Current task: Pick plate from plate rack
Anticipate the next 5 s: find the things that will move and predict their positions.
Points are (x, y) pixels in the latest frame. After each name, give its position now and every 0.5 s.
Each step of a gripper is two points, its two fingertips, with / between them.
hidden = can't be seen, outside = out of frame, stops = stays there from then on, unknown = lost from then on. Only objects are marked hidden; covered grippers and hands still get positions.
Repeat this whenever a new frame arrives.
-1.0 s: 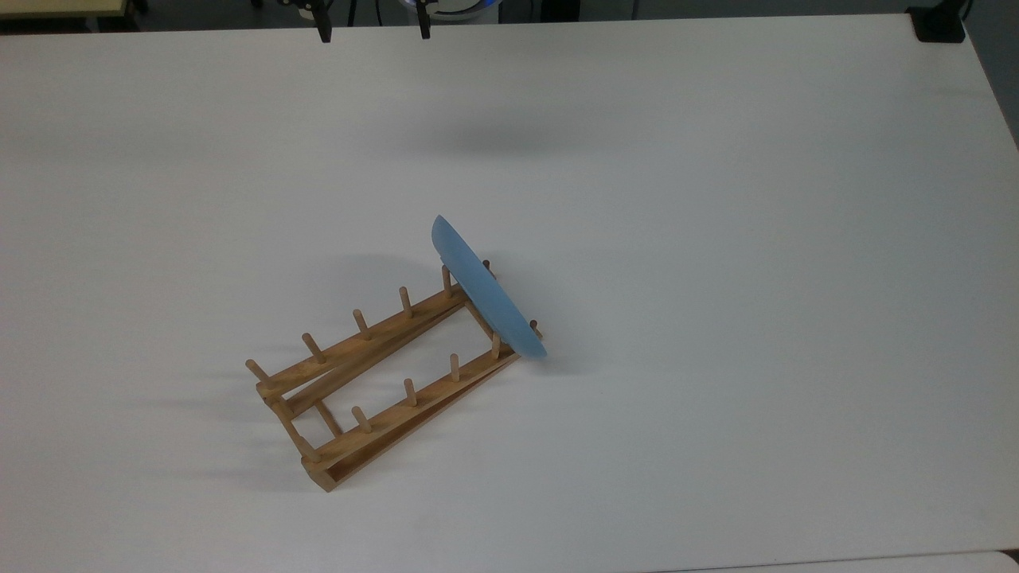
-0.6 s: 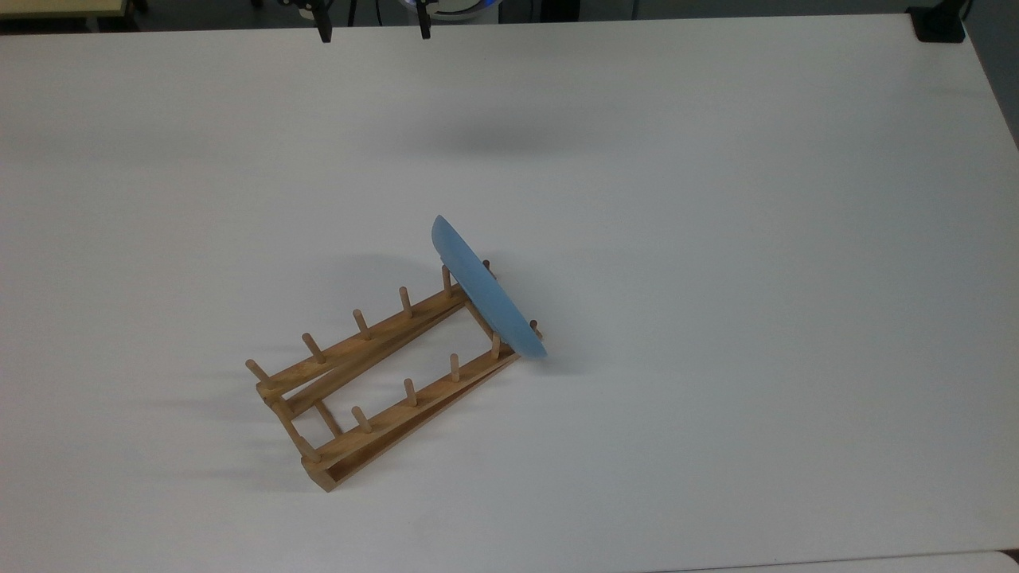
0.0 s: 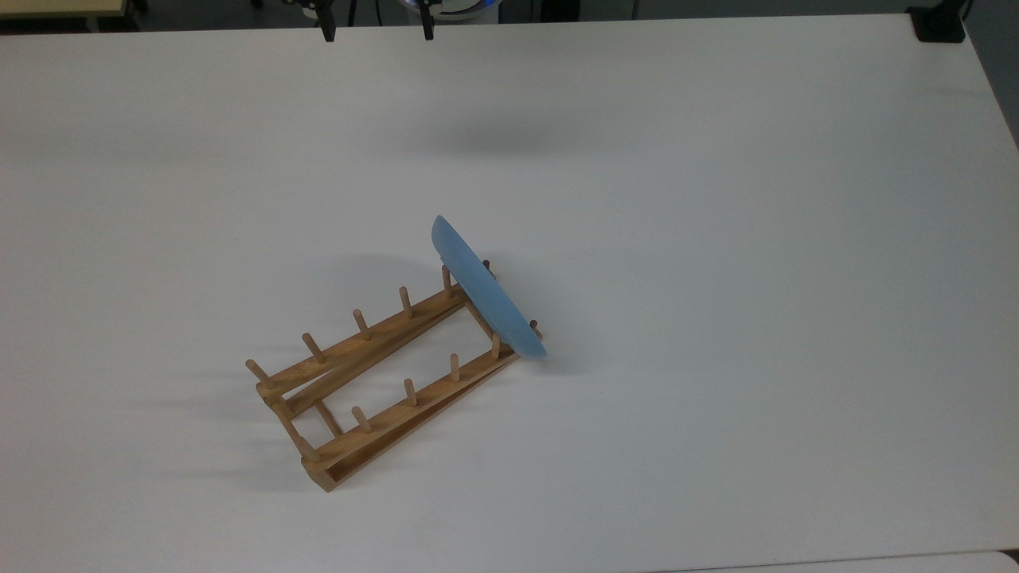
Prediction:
blue plate: (489, 288) (489, 288) (489, 288) (489, 288) (489, 288) (496, 287) (508, 286) (480, 198) (386, 60) (345, 105) (337, 151)
wooden plate rack: (393, 372) (393, 372) (393, 372) (393, 372) (393, 372) (395, 372) (416, 371) stops
gripper: (336, 38)/(426, 36) (337, 44)/(427, 33) (330, 87)/(417, 70) (387, 178)/(472, 166) (417, 236)/(496, 235) (442, 246)/(473, 247) (450, 240)/(457, 240) (415, 151)/(422, 150) (302, 41)/(309, 38) (273, 98)/(278, 96) (268, 153)/(272, 152)

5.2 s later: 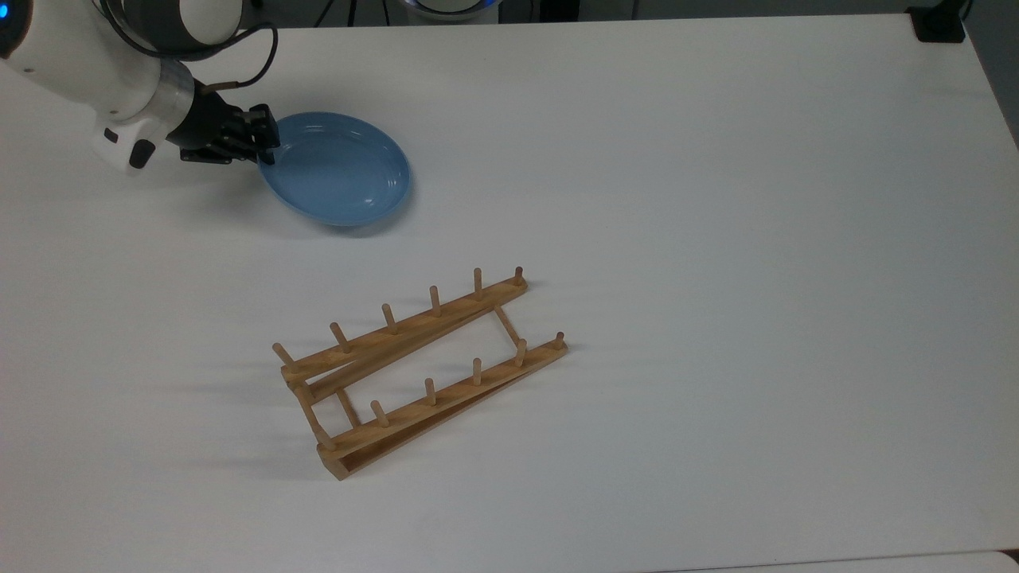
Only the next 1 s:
gripper: (270, 160)/(275, 159) (232, 166)/(280, 151) (213, 62)/(284, 60)

